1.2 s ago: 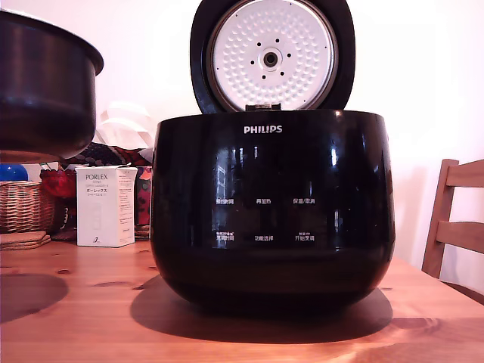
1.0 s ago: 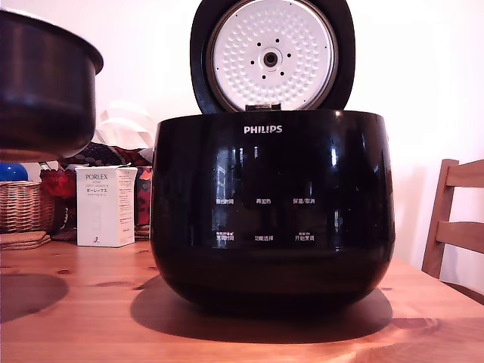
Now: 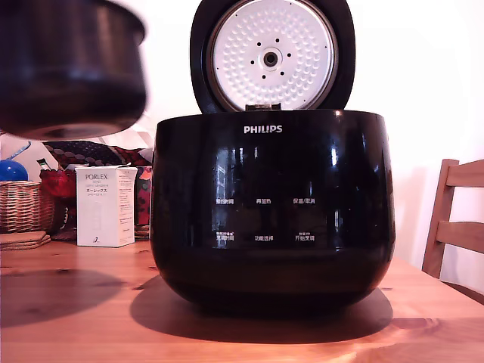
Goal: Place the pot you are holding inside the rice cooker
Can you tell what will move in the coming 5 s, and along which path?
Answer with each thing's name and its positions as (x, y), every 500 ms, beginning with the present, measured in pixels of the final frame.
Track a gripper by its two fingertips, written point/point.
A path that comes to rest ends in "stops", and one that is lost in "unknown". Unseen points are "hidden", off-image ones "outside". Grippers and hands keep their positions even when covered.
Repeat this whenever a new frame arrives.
black inner cooking pot: (57, 64) (127, 49) (196, 50) (244, 64) (258, 90) (267, 112) (268, 129) (268, 146) (268, 152) (268, 156) (268, 157)
black robot gripper: outside outside outside outside outside (225, 88)/(232, 84) (224, 99)/(234, 97) (224, 111)/(236, 110) (221, 87)/(232, 85) (218, 54)/(225, 51) (193, 52)/(199, 49)

